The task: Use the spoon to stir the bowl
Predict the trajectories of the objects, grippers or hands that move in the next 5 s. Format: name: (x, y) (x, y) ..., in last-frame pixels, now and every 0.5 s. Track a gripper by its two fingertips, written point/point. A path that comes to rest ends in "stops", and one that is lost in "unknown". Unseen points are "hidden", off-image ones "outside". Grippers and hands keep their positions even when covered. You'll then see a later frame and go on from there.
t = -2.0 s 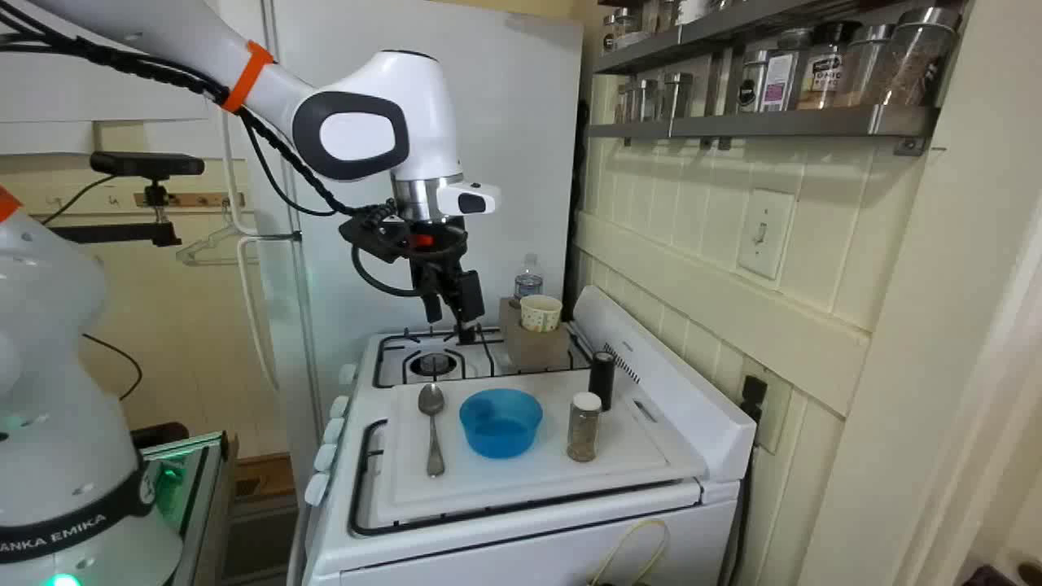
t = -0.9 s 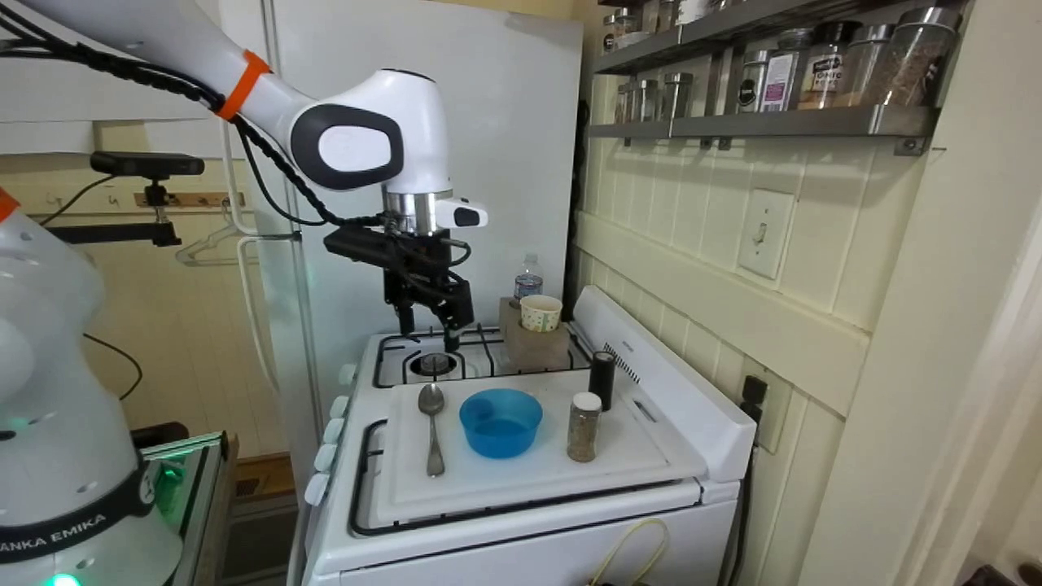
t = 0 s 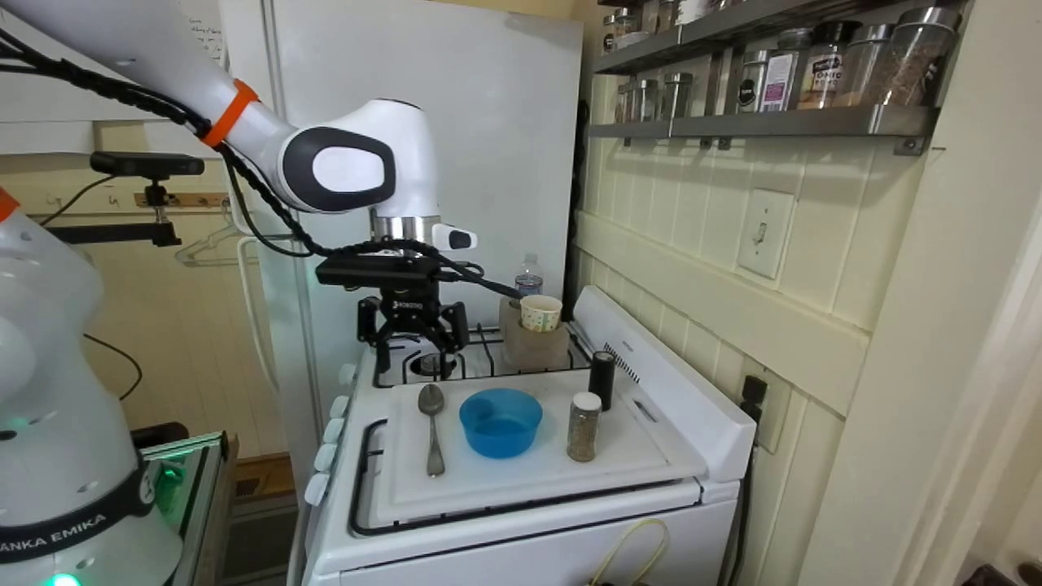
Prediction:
gripper: (444, 377)/(387, 372) (453, 393)/(393, 393) (468, 390)/(412, 397) (453, 394)/(396, 397) (455, 395)/(398, 398) (452, 405)/(395, 407) (444, 422)/(401, 422) (446, 421)/(411, 421) (450, 421)/(419, 422) (444, 424)/(433, 425) (439, 416)/(434, 416)

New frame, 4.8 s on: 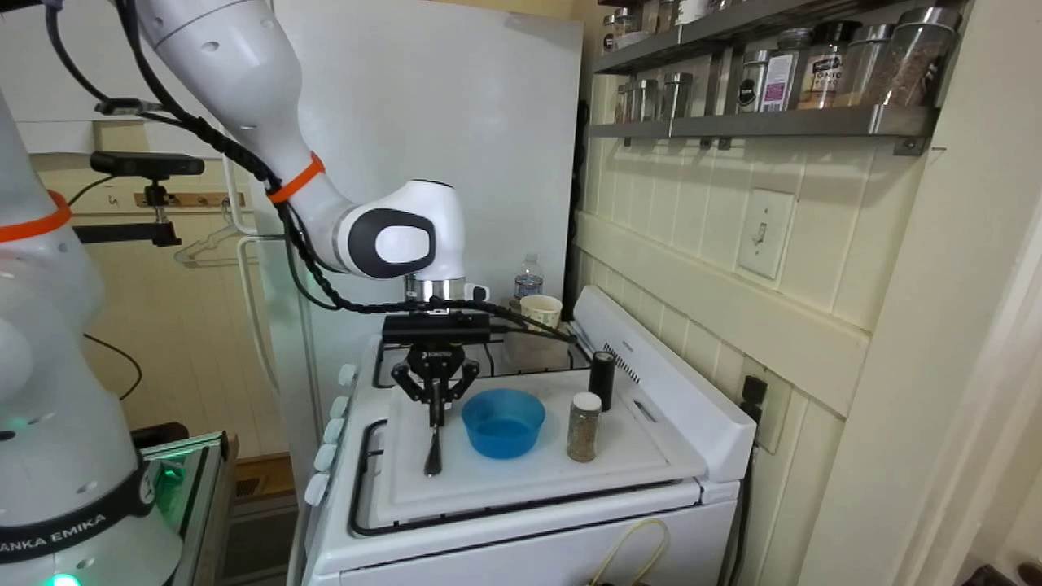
metal spoon: (436, 426) (427, 387) (420, 324) (480, 322) (504, 344) (519, 374) (529, 403) (535, 409) (531, 401) stops
blue plastic bowl: (503, 422) (503, 422) (503, 422) (503, 422) (503, 422) (503, 422) (505, 423) (517, 418) (526, 409) stops
gripper: (441, 424)/(436, 424) (434, 389)/(429, 389) (426, 340)/(420, 340) (495, 335)/(489, 337) (529, 368)/(523, 370) (532, 377)/(526, 379) (542, 415)/(537, 417) (551, 416)/(545, 418) (546, 404)/(541, 406) (531, 407)/(526, 408) (529, 405)/(524, 406)

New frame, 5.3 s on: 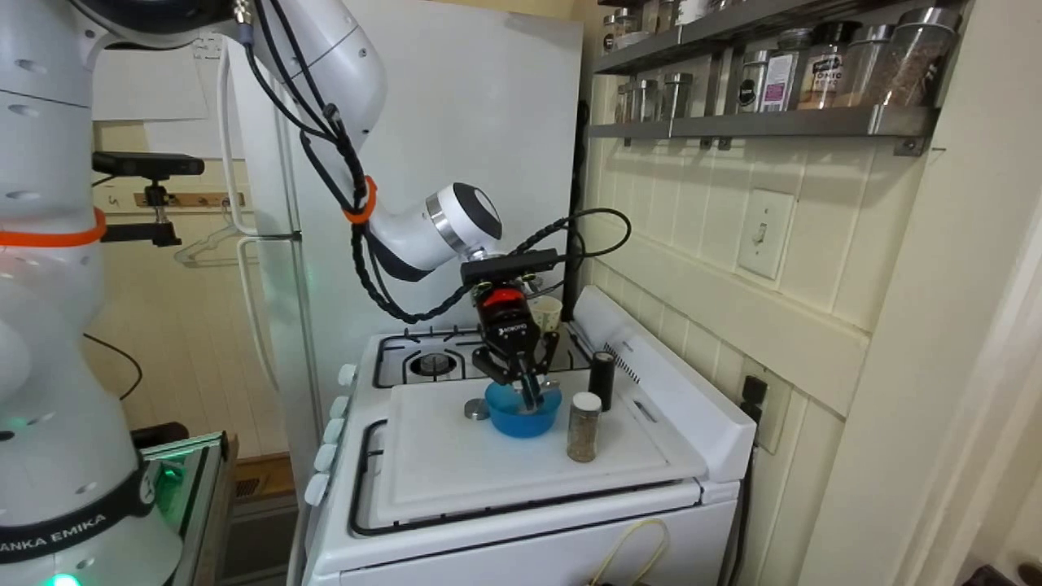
metal spoon: (527, 399) (540, 403) (546, 397) (533, 394) (522, 397) (530, 397) (541, 396) (543, 391) (537, 383) (532, 369) (515, 359)
gripper: (541, 403)/(536, 405) (556, 408)/(551, 410) (561, 399)/(556, 401) (547, 398)/(543, 399) (533, 403)/(528, 404) (542, 405)/(537, 406) (558, 407)/(553, 408) (559, 397)/(554, 398) (550, 390)/(545, 392) (549, 379)/(545, 380) (524, 366)/(519, 367)

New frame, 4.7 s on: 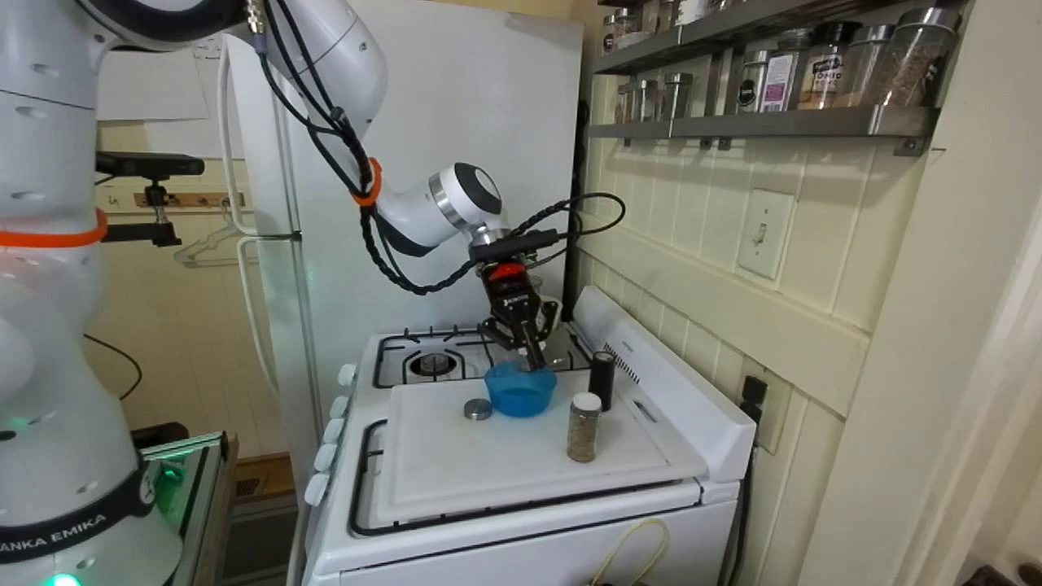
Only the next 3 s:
metal spoon: (529, 358) (503, 359) (474, 371) (453, 394) (447, 405) (444, 412) (442, 419)
gripper: (543, 367)/(539, 368) (509, 364)/(504, 365) (481, 373)/(477, 374) (460, 392)/(455, 393) (448, 411)/(443, 411) (453, 418)/(433, 419) (478, 396)/(428, 401)

